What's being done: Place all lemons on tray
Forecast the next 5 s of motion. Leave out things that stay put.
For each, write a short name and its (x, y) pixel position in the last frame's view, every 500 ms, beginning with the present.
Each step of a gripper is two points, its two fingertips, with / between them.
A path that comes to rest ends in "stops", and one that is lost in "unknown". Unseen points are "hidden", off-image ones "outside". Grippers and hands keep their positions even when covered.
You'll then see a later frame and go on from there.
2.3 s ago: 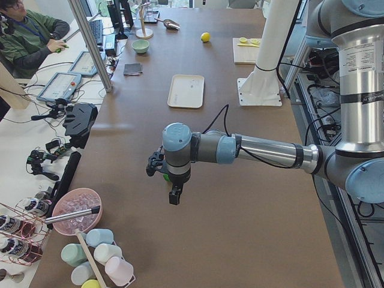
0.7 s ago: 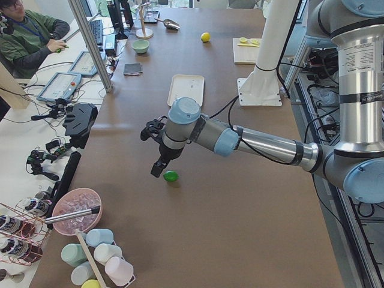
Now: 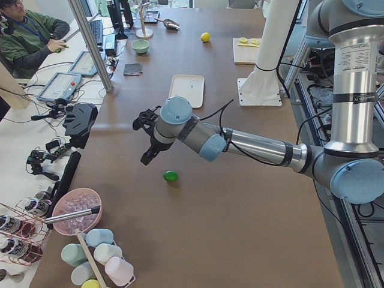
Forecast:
green lime: (171, 176) (171, 176) (171, 176) (171, 176) (171, 176) (171, 176) (171, 172) (170, 167) (169, 162) hidden hidden
robot's left gripper: (146, 161)/(161, 147) (146, 157)/(161, 144) (147, 157)/(161, 145) (150, 172)/(163, 159) (156, 180)/(167, 167) (161, 182)/(171, 168) (164, 182)/(173, 168) (165, 181)/(173, 170) (164, 166)/(170, 159) (161, 131)/(165, 124) (176, 102)/(179, 95)
robot's right gripper: outside (192, 3)/outside (191, 15)/(188, 11) stops

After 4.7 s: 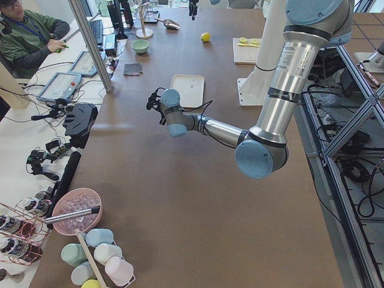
yellow lemon: (205, 37) (205, 37) (205, 37) (205, 37) (205, 37) (205, 37) (205, 37) (205, 37) (201, 38) (197, 39) (193, 48)
robot's left gripper: (166, 117)/(169, 110) (180, 97)/(182, 90) (180, 96)/(184, 85) (173, 97)/(179, 85) (162, 112)/(172, 100) stops
robot's right gripper: (191, 18)/(188, 14) (191, 18)/(188, 14) (191, 18)/(188, 13) (195, 17)/(191, 11) (199, 20)/(193, 16) (201, 28)/(194, 24) (203, 33)/(197, 28) (206, 37)/(199, 32) (205, 38)/(199, 34) (198, 40)/(194, 36) (190, 56)/(190, 52)

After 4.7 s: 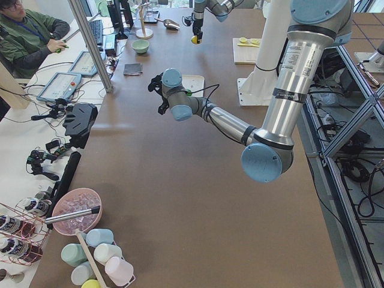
yellow lemon: (196, 40) (192, 53) (188, 67) (184, 81) stops
robot's left gripper: (163, 112)/(173, 100) (163, 112)/(173, 100) (163, 112)/(173, 100) (163, 113)/(173, 100) (164, 115)/(173, 103) (154, 123)/(164, 111) (134, 152)/(149, 140) (148, 199)/(161, 183) (168, 219)/(175, 197) (173, 216)/(180, 194) (173, 210)/(180, 189)
robot's right gripper: (194, 44)/(192, 40) (189, 62)/(190, 58) (182, 76)/(184, 70) (179, 67)/(181, 60) (182, 38)/(182, 32) (190, 8)/(187, 2) (202, 1)/outside (205, 3)/outside (205, 3)/outside outside outside

